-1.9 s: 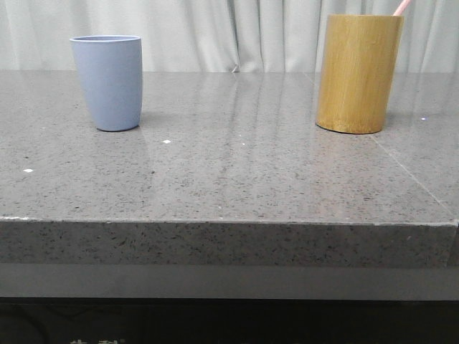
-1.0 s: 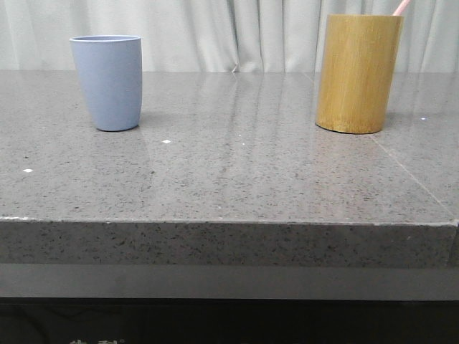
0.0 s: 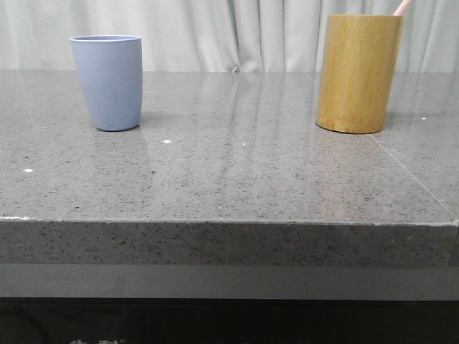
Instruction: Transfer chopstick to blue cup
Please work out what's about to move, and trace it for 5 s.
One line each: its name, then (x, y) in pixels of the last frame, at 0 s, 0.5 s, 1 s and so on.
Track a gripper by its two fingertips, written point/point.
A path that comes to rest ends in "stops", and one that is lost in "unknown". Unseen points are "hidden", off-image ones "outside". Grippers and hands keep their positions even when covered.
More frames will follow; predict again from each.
blue cup: (110, 82) (110, 82) (110, 82) (110, 82) (110, 82) (114, 80) (137, 76) (186, 75) (236, 73) (239, 83) (240, 85)
black gripper: outside outside outside outside (44, 36)/(99, 36) (68, 52)/(100, 52) (100, 52)/(111, 51) (151, 51)/(163, 50) (201, 50)/(214, 49) (199, 47)/(228, 47) outside

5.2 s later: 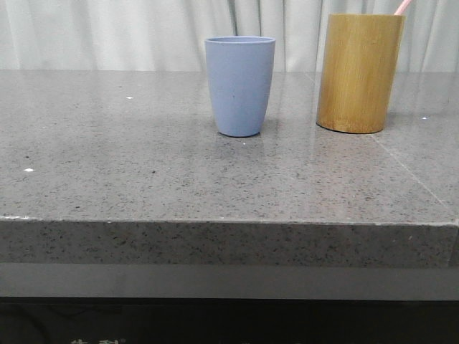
pink chopstick: (379, 44) (379, 44) (379, 44) (384, 35) (390, 10) hidden (241, 16) (252, 32) (261, 44) stops

